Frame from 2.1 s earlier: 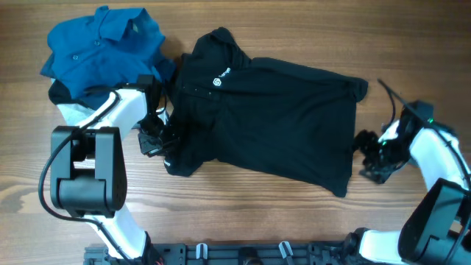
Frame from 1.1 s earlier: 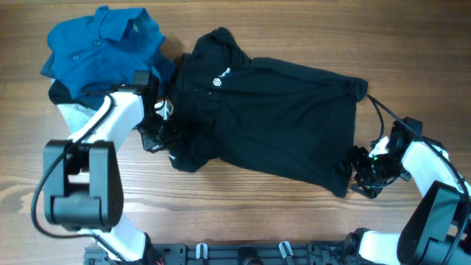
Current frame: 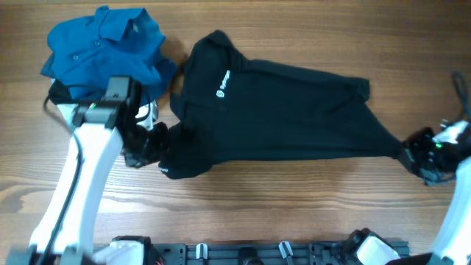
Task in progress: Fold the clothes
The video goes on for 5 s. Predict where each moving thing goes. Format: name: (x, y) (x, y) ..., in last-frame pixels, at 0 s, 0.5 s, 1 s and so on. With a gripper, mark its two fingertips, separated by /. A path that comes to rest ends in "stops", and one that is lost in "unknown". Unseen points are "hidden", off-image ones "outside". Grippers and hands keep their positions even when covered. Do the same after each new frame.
black polo shirt: (268, 114) (263, 130) (261, 130) (261, 130) (261, 130) (261, 130) (265, 128) (266, 128) (266, 128) (253, 137) (230, 152)
robot's left gripper: (168, 155)/(169, 155) (163, 145)/(163, 145) (179, 133)/(188, 130) (176, 70)/(205, 66) (182, 108)/(205, 105) (170, 148)/(195, 144) (175, 144)/(201, 142) (188, 145)/(195, 145) (177, 140)/(199, 138) (185, 124)/(185, 124) (154, 88)/(154, 88)
robot's right gripper: (395, 153)/(395, 153) (402, 141)/(403, 143) (389, 122)/(395, 132) (351, 92)/(369, 105) (340, 124)/(359, 138) (327, 139)/(328, 139) (378, 132)/(379, 132) (380, 132)/(380, 133) (381, 131)/(381, 131) (383, 131)/(383, 131) (419, 107)/(419, 107)

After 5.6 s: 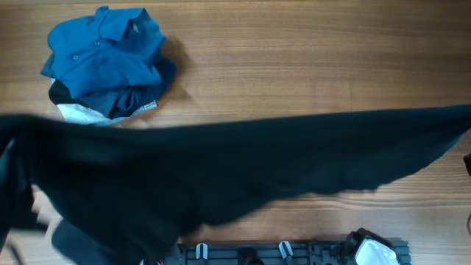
black polo shirt: (202, 171) (291, 114) (280, 128) (280, 128) (280, 128) (285, 130) (290, 132) (291, 132) (291, 132) (300, 134) (310, 137)
robot's left gripper: (24, 112)/(24, 112) (196, 3)/(198, 3) (157, 24)/(196, 25) (120, 74)/(160, 68) (149, 136)/(181, 129) (165, 142)/(196, 135) (189, 151)/(190, 151) (156, 147)/(160, 146) (147, 126)/(162, 122) (149, 124)/(166, 120) (181, 97)/(195, 96)
robot's right gripper: outside (428, 45)/(431, 47) (415, 64)/(434, 83) (380, 66)/(380, 66) (352, 90)/(352, 90) (387, 94)/(387, 94) (388, 96)/(389, 96) (384, 91)/(393, 99) (382, 140)/(382, 140) (414, 148)/(414, 149) (418, 93)/(426, 108)

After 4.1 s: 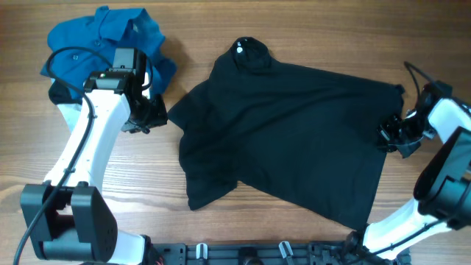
black polo shirt: (291, 132) (302, 135) (312, 137) (316, 137) (292, 125) (269, 113) (268, 112) (268, 111) (269, 112) (274, 112) (268, 102)
robot's left gripper: (148, 125)/(162, 121) (149, 123)/(169, 118) (195, 95)/(208, 96) (252, 88)/(252, 88) (182, 69)/(183, 69) (162, 56)/(199, 57) (154, 132)/(189, 124) (187, 197)/(217, 190) (204, 201)/(204, 201) (195, 162)/(195, 162) (189, 105)/(210, 104)
robot's right gripper: (377, 146)/(377, 146) (426, 146)/(428, 150) (410, 90)/(419, 105) (364, 94)/(376, 106) (370, 99)/(385, 113) (358, 140)/(378, 159) (352, 166)/(353, 168) (357, 154)/(357, 154) (361, 151)/(361, 151) (381, 138)/(381, 139) (357, 109)/(369, 125)

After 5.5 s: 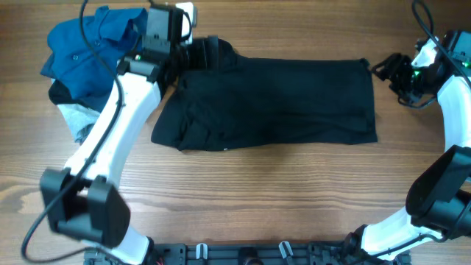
black polo shirt: (268, 102) (268, 102) (268, 102) (268, 102) (265, 99) (264, 97) (265, 97) (266, 96) (262, 114) (261, 119) (259, 120)
robot's left gripper: (184, 49)/(219, 49) (195, 39)/(217, 38) (189, 39)/(202, 38) (199, 47)/(199, 47) (190, 23)/(190, 23) (189, 33)/(189, 33) (191, 36)/(191, 36) (189, 32)/(189, 32) (191, 81)/(191, 81) (179, 101)/(192, 102) (172, 101)/(194, 102)
robot's right gripper: (373, 70)/(390, 84) (365, 72)/(382, 88) (365, 73)/(381, 89) (365, 75)/(380, 89) (374, 51)/(389, 59) (348, 57)/(365, 64) (354, 65)/(354, 65) (366, 54)/(366, 54) (379, 95)/(379, 95) (374, 103)/(390, 112) (350, 111)/(371, 123)

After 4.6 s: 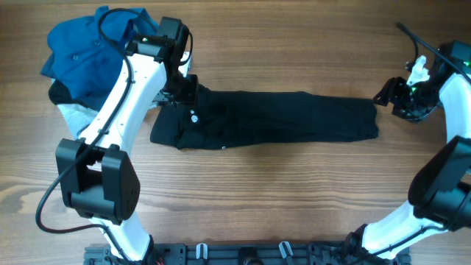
black polo shirt: (261, 119) (259, 120) (261, 120) (265, 119) (269, 119) (269, 119) (269, 119) (273, 120) (287, 122) (279, 121) (279, 122)
robot's left gripper: (175, 102)/(193, 103) (173, 100)/(194, 102) (173, 96)/(196, 98) (173, 95)/(197, 97) (173, 95)/(197, 96) (173, 94)/(197, 95) (169, 99)/(205, 96) (202, 118)/(231, 112) (230, 131)/(230, 131) (197, 108)/(208, 107) (204, 123)/(228, 117)
robot's right gripper: (374, 101)/(392, 111) (345, 113)/(361, 121) (389, 114)/(390, 115) (319, 111)/(331, 113) (339, 113)/(340, 113) (289, 127)/(289, 127) (287, 128)/(287, 128) (307, 100)/(309, 100) (312, 104)/(314, 104) stops

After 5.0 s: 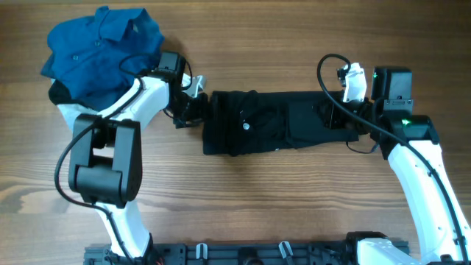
black polo shirt: (279, 121) (280, 123) (256, 122) (252, 120) stops
robot's left gripper: (201, 123)/(226, 118) (227, 123)/(231, 122) (201, 98)/(201, 98) (256, 106)/(264, 108) (249, 82)/(269, 84) (198, 65)/(222, 65) (193, 64)/(222, 64) (191, 64)/(222, 64) (189, 64)/(222, 64) stops
robot's right gripper: (314, 106)/(316, 106) (315, 105)/(316, 105) (315, 105)/(316, 105) (315, 109)/(316, 109) (289, 120)/(299, 118) (255, 119)/(264, 117) (266, 114)/(266, 114) (254, 125)/(261, 123) (268, 105)/(269, 105) (250, 123)/(261, 120) (249, 117)/(250, 117)

